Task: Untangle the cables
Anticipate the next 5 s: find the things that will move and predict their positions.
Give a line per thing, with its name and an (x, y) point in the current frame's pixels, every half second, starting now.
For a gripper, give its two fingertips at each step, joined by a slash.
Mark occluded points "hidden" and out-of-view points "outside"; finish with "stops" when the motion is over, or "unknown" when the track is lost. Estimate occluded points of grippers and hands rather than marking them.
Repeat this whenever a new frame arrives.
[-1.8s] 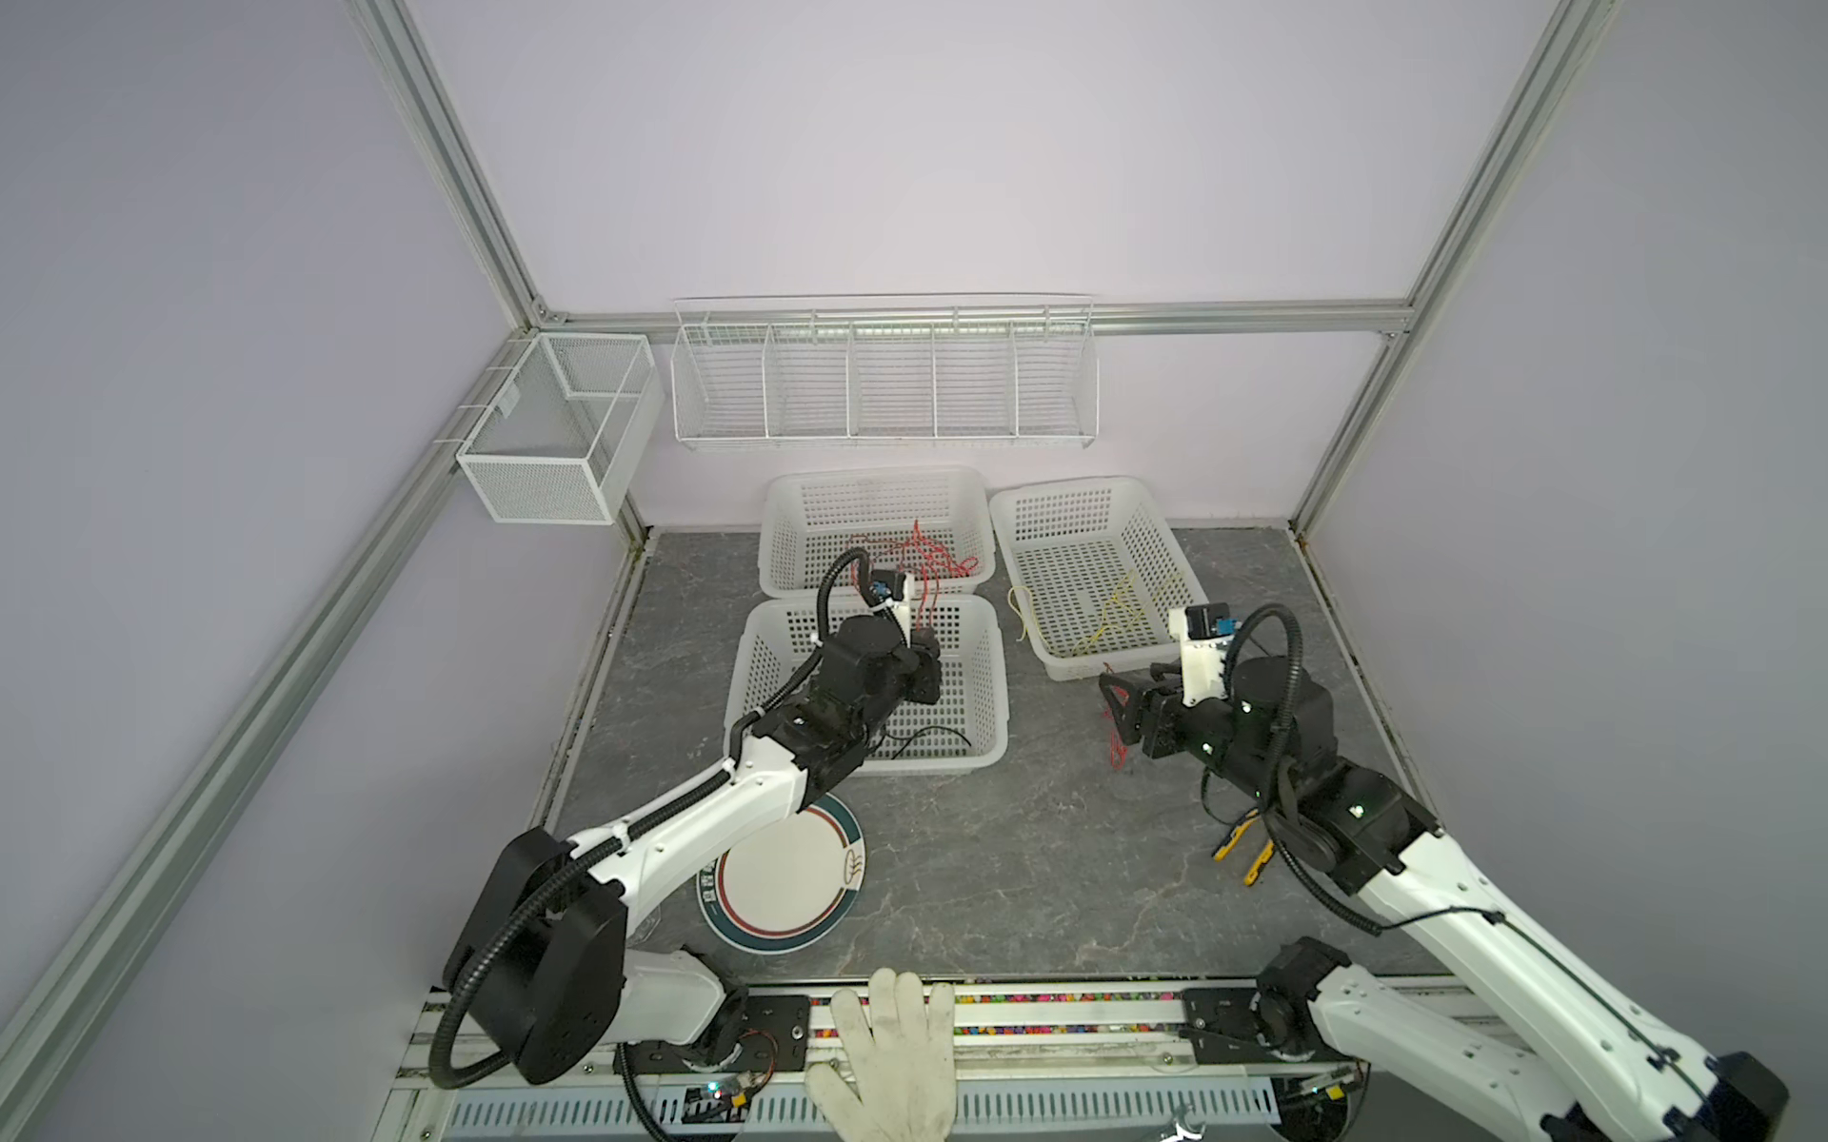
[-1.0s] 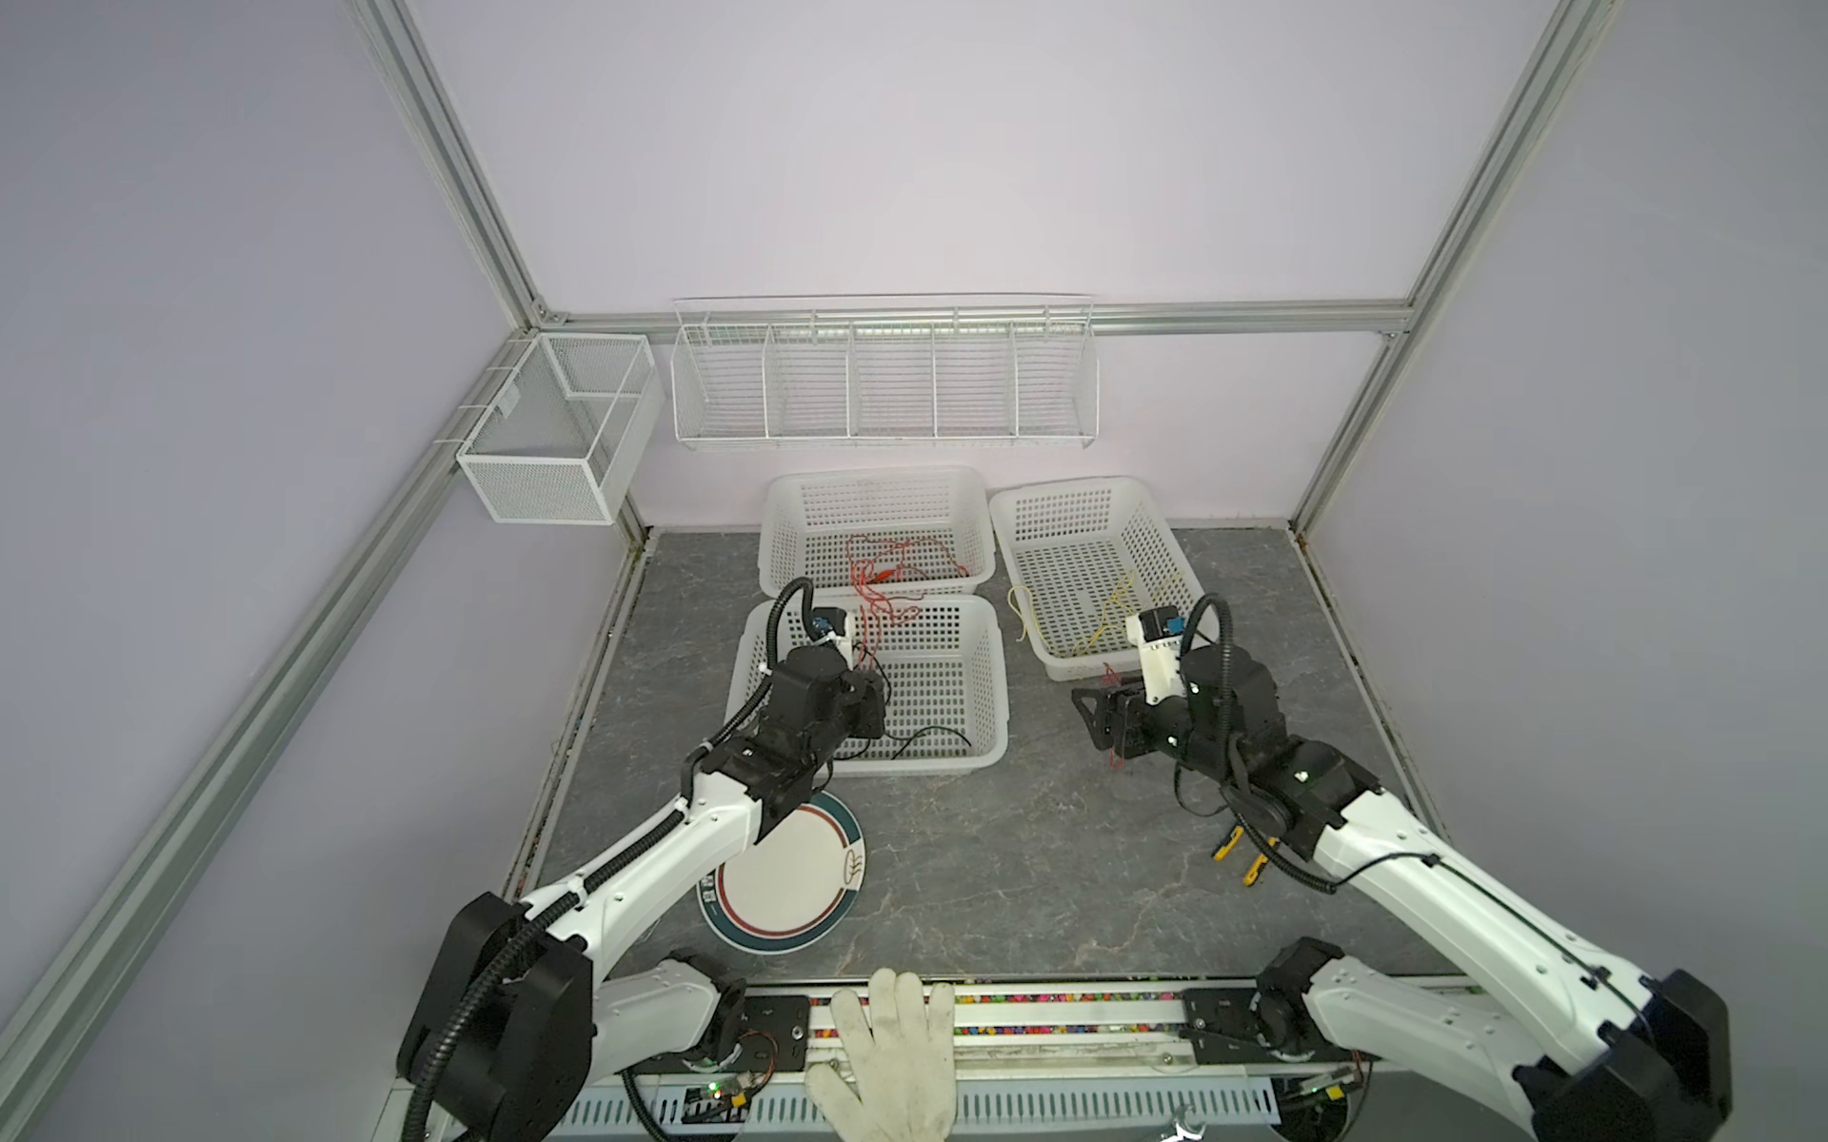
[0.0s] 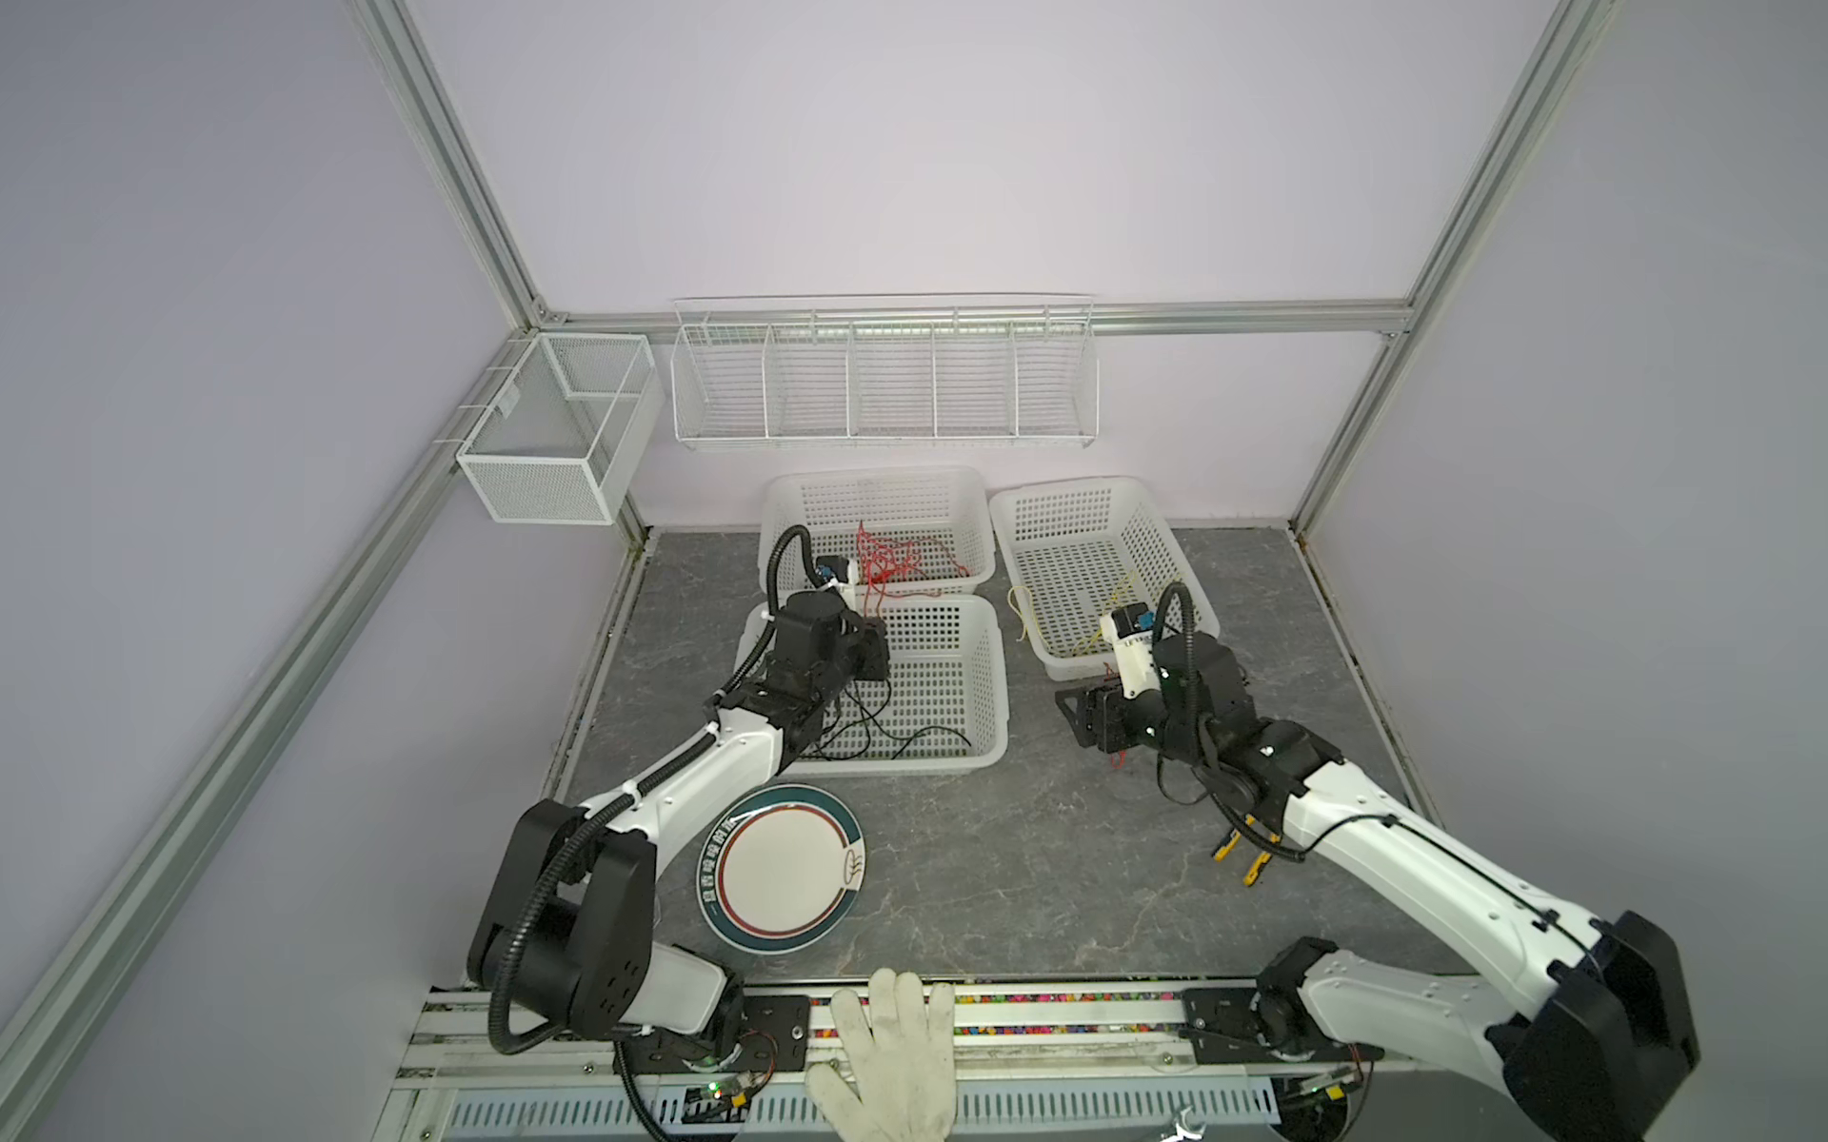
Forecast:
red cable: (1117, 717) (1117, 717) (1117, 717) (1117, 717) (1117, 717) (1117, 717) (1117, 717) (1120, 705) (1116, 695) (1083, 703) (1057, 705)
robot's left gripper: (875, 623)/(877, 623) (868, 610)/(870, 609) (865, 559)/(867, 559) (868, 559)/(898, 552) (877, 539)/(914, 538) (924, 581)/(962, 592) (921, 631)/(963, 651) (898, 638)/(943, 658) (896, 640)/(943, 660) (969, 676)/(1013, 711) (999, 676)/(1039, 713)
robot's right gripper: (1057, 697)/(1104, 685) (1052, 698)/(1098, 685) (1050, 701)/(1097, 687) (1049, 704)/(1095, 689) (1086, 688)/(1142, 679) (1115, 695)/(1178, 695) (1097, 703)/(1140, 701) (1113, 701)/(1119, 701) (1115, 690)/(1119, 690) (1075, 702)/(1078, 701) (1052, 718)/(1055, 716)

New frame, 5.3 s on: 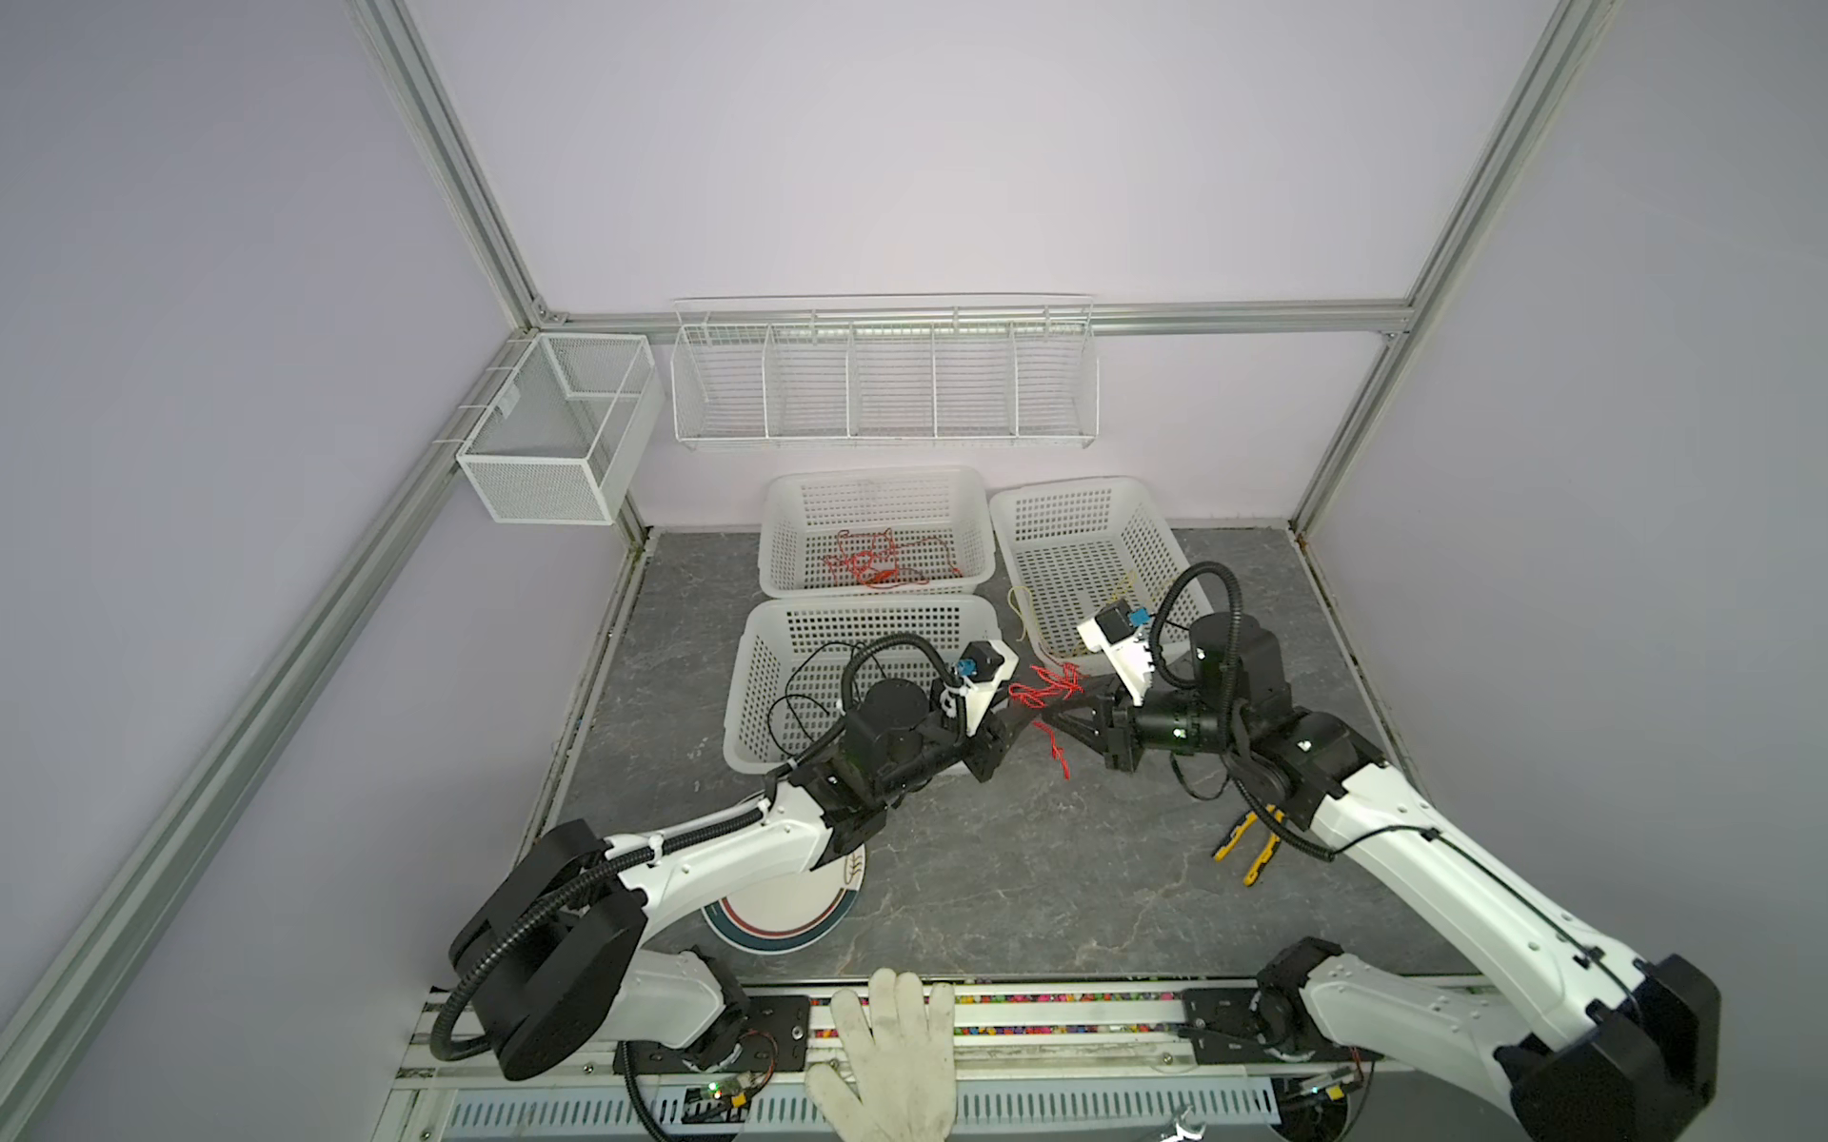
red cable: (1048, 699) (1025, 691) (945, 580) (943, 520) (945, 545) (925, 554) stops
robot's left gripper: (1021, 684)/(1040, 705) (1015, 695)/(1016, 697) (919, 602)/(921, 603) (915, 531)/(917, 531) (933, 548)/(935, 548) (925, 552)/(954, 552) (883, 550)/(923, 549) (739, 622)/(784, 607) (658, 696)/(721, 649) (693, 713)/(752, 668) (753, 721)/(808, 680)
robot's right gripper: (1043, 714)/(1044, 712) (1037, 715)/(1049, 702) (1054, 700)/(1098, 676) (1074, 706)/(1125, 683) (1085, 719)/(1138, 696) (1087, 719)/(1142, 694) (1084, 720)/(1140, 696) (1113, 707)/(1177, 690) (1129, 704)/(1195, 692) stops

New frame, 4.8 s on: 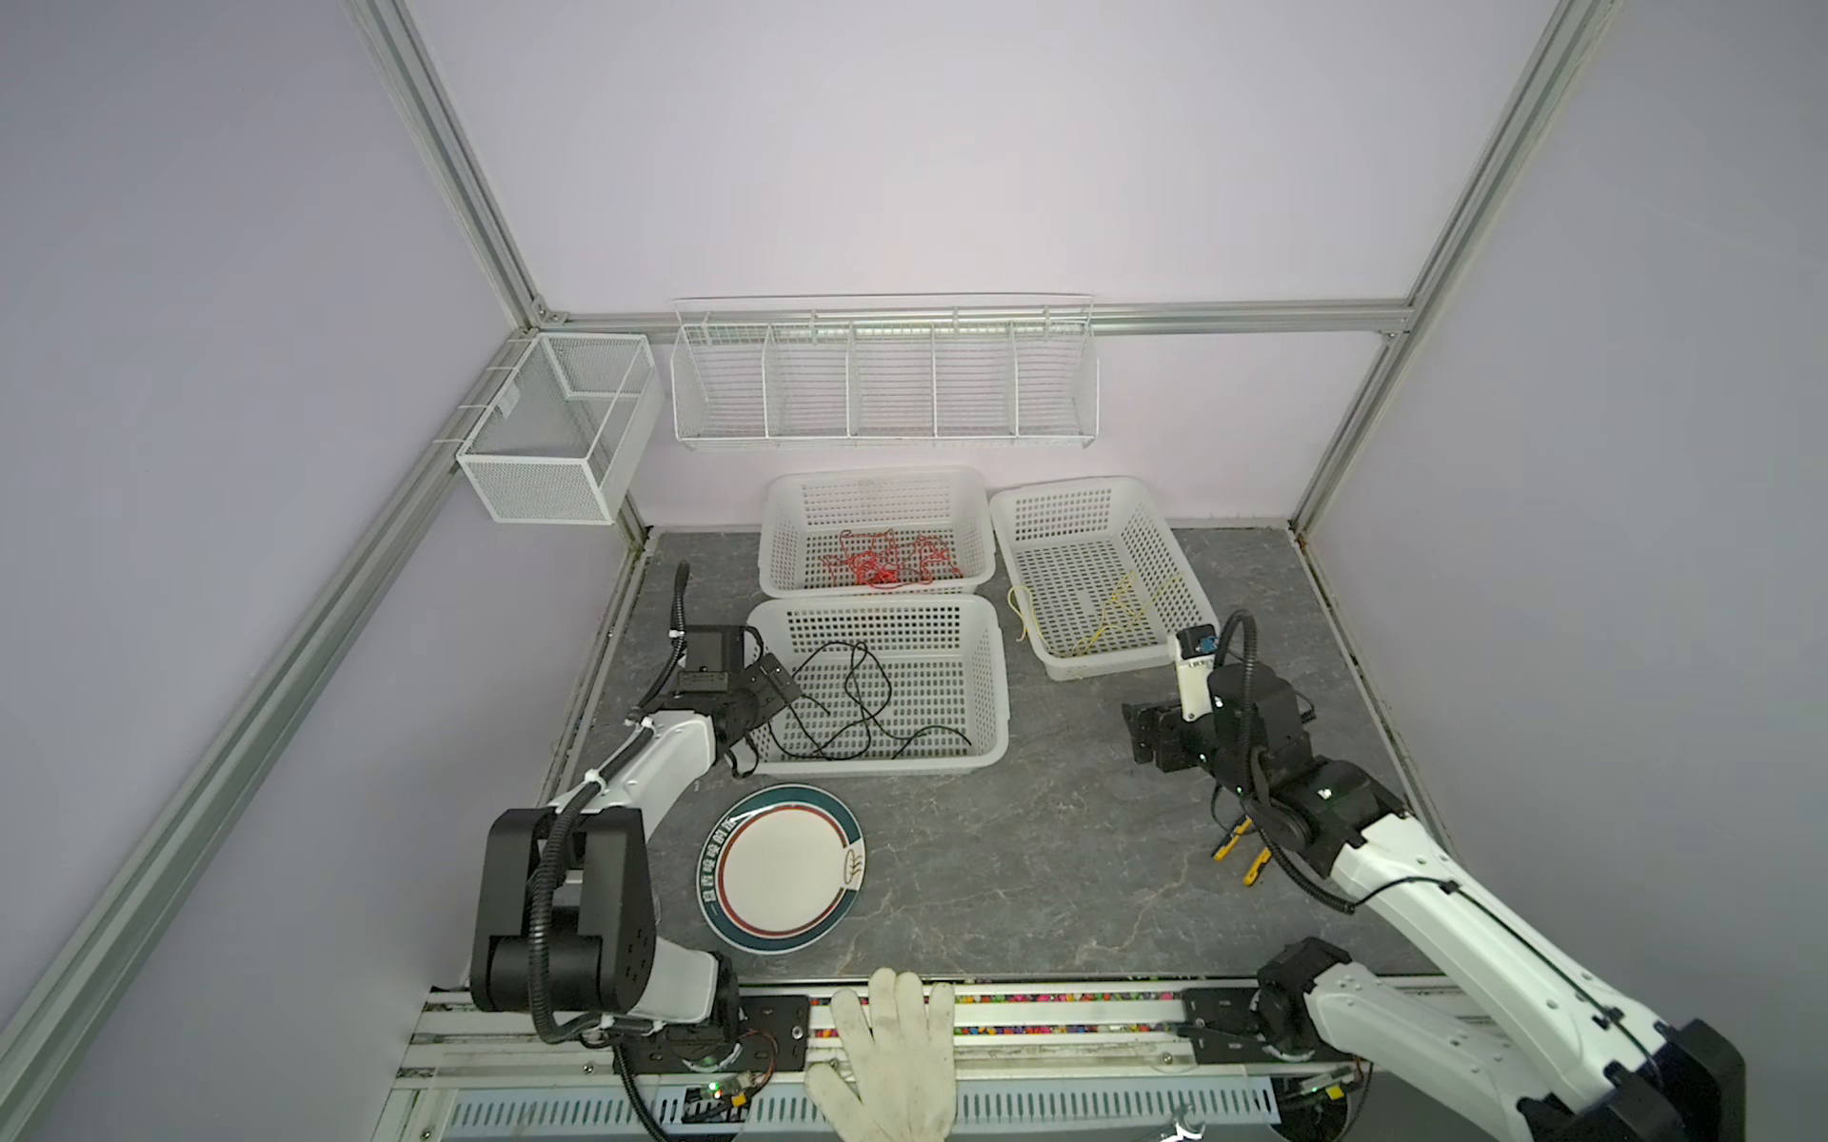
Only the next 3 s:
white plastic basket: (871, 682) (905, 678) (943, 672) stops
black cable: (854, 711) (883, 706) (918, 701) stops
white plastic basket: (1100, 574) (1106, 574) (1131, 572) stops
yellow cable: (1094, 614) (1103, 614) (1128, 614) stops
robot's left gripper: (729, 726)/(784, 683) (782, 707)/(837, 671) (830, 691)/(884, 661) (774, 664)/(841, 639) (694, 682)/(770, 660) (678, 671)/(754, 652) (666, 673)/(740, 654)
robot's right gripper: (1126, 707)/(1191, 695) (1132, 704)/(1198, 695) (1162, 685)/(1229, 689) (1196, 691)/(1265, 702) (1205, 685)/(1271, 692) (1209, 665)/(1274, 672) (1206, 667)/(1270, 674)

